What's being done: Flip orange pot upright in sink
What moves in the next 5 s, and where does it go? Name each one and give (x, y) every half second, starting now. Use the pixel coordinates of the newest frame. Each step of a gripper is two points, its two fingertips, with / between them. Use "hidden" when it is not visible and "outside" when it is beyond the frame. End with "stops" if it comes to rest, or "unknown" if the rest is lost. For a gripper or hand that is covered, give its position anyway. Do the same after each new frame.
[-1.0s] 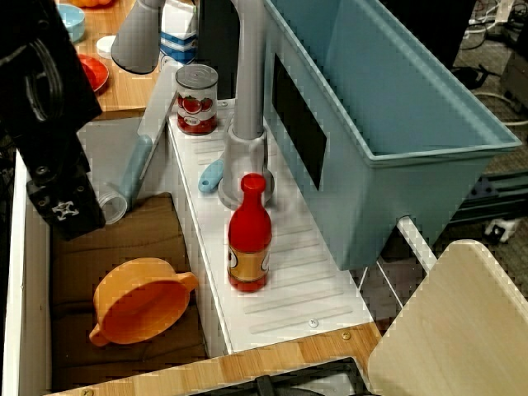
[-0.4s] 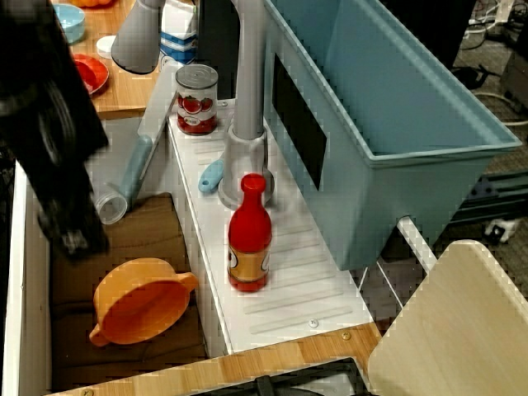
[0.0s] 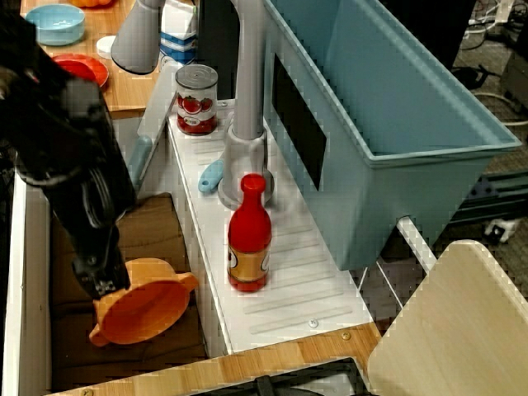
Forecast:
orange pot: (143, 301) (143, 301) (143, 301) (143, 301) (143, 301) (143, 301) (144, 302) (142, 301) (141, 304) (140, 311) (144, 309)
black robot gripper: (109, 294)/(101, 266) (122, 301)/(115, 275) (137, 307)/(131, 283) (150, 312)/(144, 288) (149, 314)/(145, 290) (150, 315)/(146, 291) (152, 317)/(148, 294) (156, 311)/(151, 291) (148, 306)/(146, 285) (135, 290)/(138, 266) (132, 226)/(134, 193)

